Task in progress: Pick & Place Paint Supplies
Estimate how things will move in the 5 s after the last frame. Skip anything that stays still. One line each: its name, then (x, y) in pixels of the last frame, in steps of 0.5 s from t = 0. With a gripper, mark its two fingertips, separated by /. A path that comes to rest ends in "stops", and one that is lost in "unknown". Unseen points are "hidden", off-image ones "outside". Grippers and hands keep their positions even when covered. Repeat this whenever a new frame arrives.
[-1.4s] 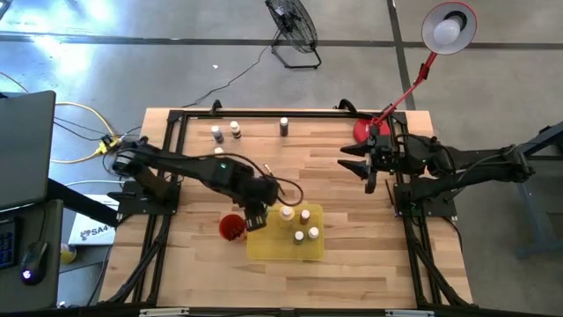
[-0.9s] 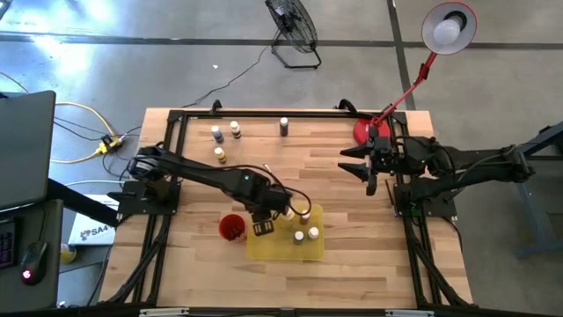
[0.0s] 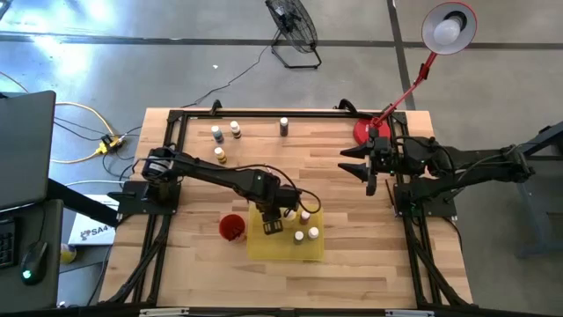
robot's left gripper: (273, 208)/(274, 214) (273, 208)/(275, 215) (276, 208)/(278, 217) (276, 208)/(277, 217) (276, 208)/(277, 217) (276, 207)/(277, 215) (275, 205)/(277, 220) (277, 204)/(278, 219) (261, 179)/(263, 195) (257, 154)/(259, 165) (224, 128)/(225, 128)

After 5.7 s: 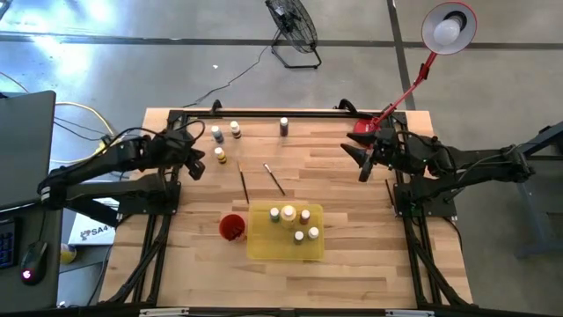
robot's left gripper: (204, 153)/(204, 153) (206, 154)/(208, 157) (199, 147)/(205, 150) (208, 152)/(214, 154) (218, 159)/(223, 161) (223, 159)/(228, 162) (223, 152)/(228, 155) (219, 152)/(224, 155) (218, 155)/(222, 159) (230, 158)/(234, 161) (244, 142)/(251, 146)

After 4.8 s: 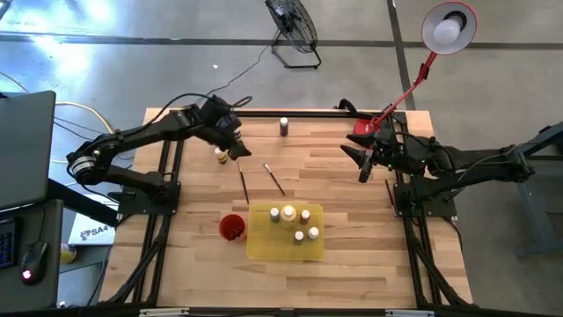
robot's left gripper: (245, 148)/(251, 153) (242, 138)/(249, 142) (222, 133)/(231, 139) (209, 134)/(220, 142) (213, 143)/(223, 150) (215, 142)/(225, 150) stops

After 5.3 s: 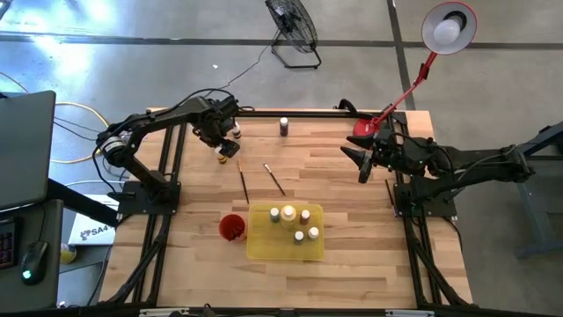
robot's left gripper: (216, 146)/(227, 153) (215, 147)/(226, 154) (213, 149)/(224, 155) (213, 149)/(224, 155) (214, 149)/(224, 156) (214, 150)/(224, 156) (216, 151)/(222, 154) (216, 151)/(222, 154) (220, 143)/(225, 146) (224, 123)/(229, 127) (237, 157)/(242, 163)

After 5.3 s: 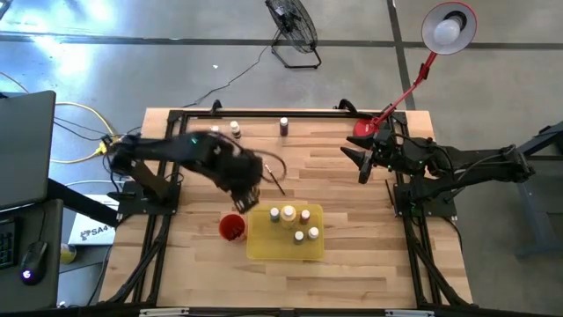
robot's left gripper: (243, 184)/(247, 190) (251, 202)/(254, 209) (255, 206)/(257, 213) (258, 210)/(260, 217) (256, 212)/(259, 219) (263, 211)/(265, 218) (263, 210)/(266, 219) (264, 210)/(266, 219) (267, 209)/(269, 218) (265, 204)/(269, 219) (263, 189)/(267, 205)

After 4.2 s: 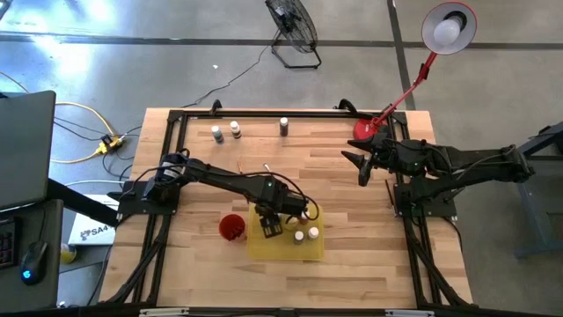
robot's left gripper: (265, 207)/(268, 218) (267, 202)/(271, 217) (272, 179)/(276, 195) (267, 126)/(274, 140) (256, 123)/(259, 129) (233, 133)/(234, 134) (224, 138)/(224, 138) (228, 145)/(228, 145) (231, 149)/(231, 149) (230, 150)/(234, 149) (228, 154)/(237, 152)
robot's right gripper: (342, 151)/(346, 142) (342, 151)/(346, 142) (342, 151)/(346, 142) (342, 152)/(347, 143) (342, 153)/(347, 145) (344, 149)/(349, 140) (352, 135)/(359, 128) (350, 137)/(358, 130) (350, 138)/(357, 131) (350, 142)/(358, 135) (350, 143)/(358, 135)

